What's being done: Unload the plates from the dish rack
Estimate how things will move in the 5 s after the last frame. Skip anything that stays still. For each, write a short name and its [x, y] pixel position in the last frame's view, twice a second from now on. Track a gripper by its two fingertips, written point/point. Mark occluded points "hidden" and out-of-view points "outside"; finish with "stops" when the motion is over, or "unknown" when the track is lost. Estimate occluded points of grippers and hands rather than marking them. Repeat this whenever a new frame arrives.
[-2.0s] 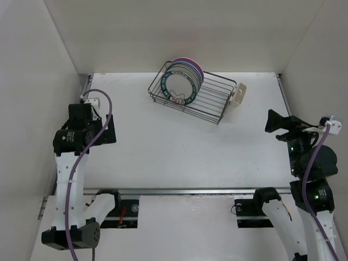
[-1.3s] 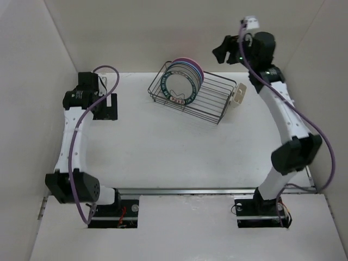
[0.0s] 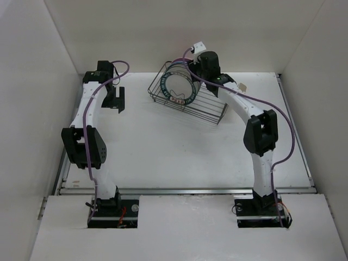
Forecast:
green-rimmed plate with lettering: [178, 88] [178, 88] [182, 84] [161, 114] [149, 138] [148, 148] stops
robot's left gripper: [98, 111]/[119, 112] [98, 112]/[119, 112] [98, 113]/[118, 114] [98, 110]/[119, 110] [94, 117]/[116, 115] [100, 123]/[121, 121] stops
robot's right gripper: [191, 73]/[199, 69] [182, 79]/[190, 73] [191, 80]/[192, 80] [175, 83]/[176, 83] [157, 140]/[157, 140] [154, 138]/[161, 132] [179, 82]/[185, 79] [189, 82]/[193, 81] [191, 79]/[198, 77] [192, 79]/[197, 78] [193, 82]/[194, 81]

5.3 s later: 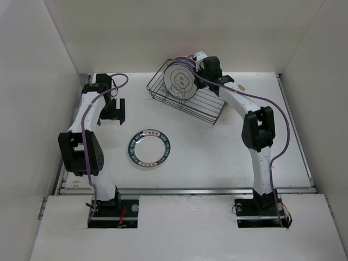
white plate with flower outline: [181, 81] [174, 87] [152, 123] [151, 148] [150, 150] [149, 153] stops
robot's left gripper: [101, 124]/[121, 123] [96, 121]/[117, 120] [88, 129]/[110, 128] [87, 130]/[110, 129] [89, 128]/[111, 127] [95, 107]/[116, 108] [100, 109]/[120, 111] [100, 109]/[120, 110] [101, 110]/[121, 112] stops
robot's right gripper: [195, 82]/[195, 82] [198, 67]/[198, 67] [162, 129]/[162, 129] [160, 138]/[166, 132] [168, 111]/[176, 105] [189, 70]/[191, 69] [190, 76]/[190, 76] [188, 73]/[195, 71] [193, 76]/[197, 75] [187, 84]/[195, 83] [191, 82]/[199, 80]

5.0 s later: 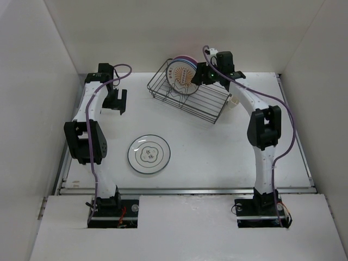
orange sunburst plate: [183, 78] [183, 78] [184, 77] [179, 89] [166, 114] [152, 140] [148, 152] stops
robot's left gripper: [101, 112]/[121, 114] [101, 112]/[121, 114] [102, 113]/[121, 114] [102, 114]/[122, 115] [102, 115]/[121, 116] [91, 112]/[112, 110] [97, 112]/[118, 112] [116, 94]/[136, 98] [115, 96]/[135, 101] [116, 98]/[135, 104] [116, 100]/[135, 105]
robot's right gripper: [191, 81]/[199, 80] [194, 80]/[200, 79] [198, 83]/[198, 83] [202, 77]/[202, 77] [192, 76]/[192, 75] [167, 131]/[167, 131] [165, 147]/[171, 139] [184, 82]/[195, 78] [189, 77]/[197, 75] [192, 75]/[201, 73] [190, 72]/[198, 70]

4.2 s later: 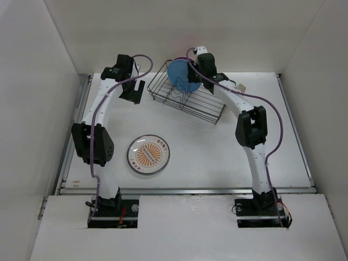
blue plate: [184, 76] [185, 76] [185, 76] [185, 76] [183, 77] [181, 79] [181, 65] [165, 87] [156, 104] [135, 101] [122, 108]
wire dish rack with cutlery holder: [192, 93] [192, 93] [192, 93] [193, 95] [191, 98] [190, 100] stops
robot's left gripper: [116, 97]/[135, 103] [116, 98]/[136, 104] [116, 100]/[135, 105] [117, 101]/[136, 106] [125, 102]/[144, 106] [124, 102]/[143, 107] [124, 102]/[143, 107] [130, 97]/[148, 101] [141, 101]/[143, 101] [120, 100]/[122, 99] [110, 119]/[111, 118]
robot's right gripper: [189, 76]/[197, 75] [192, 68]/[202, 65] [193, 72]/[197, 71] [202, 74]/[202, 73] [200, 70]/[200, 70] [199, 77]/[199, 77] [204, 62]/[204, 62] [178, 85]/[179, 85] [170, 100]/[171, 99] [164, 98]/[173, 91] [188, 62]/[205, 59]

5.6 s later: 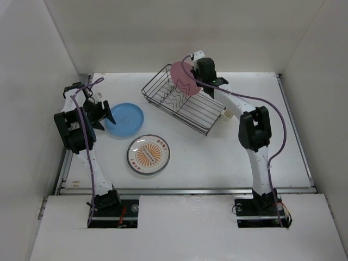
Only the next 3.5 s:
pink plate: [186, 78] [184, 64] [144, 102] [132, 114] [124, 113] [124, 119] stops
robot's left gripper: [105, 129]/[115, 124] [97, 119]/[110, 114] [111, 101]/[126, 100] [127, 109]/[129, 109] [110, 111]/[112, 111] [100, 117]/[116, 112] [65, 106]/[88, 101] [46, 116]/[67, 108]
robot's right gripper: [199, 78]/[200, 78] [205, 60]/[207, 59] [160, 94]/[161, 93] [153, 110]/[154, 109] [151, 104]/[161, 95] [153, 100]/[164, 92] [201, 75]/[220, 79] [257, 67]/[272, 81]

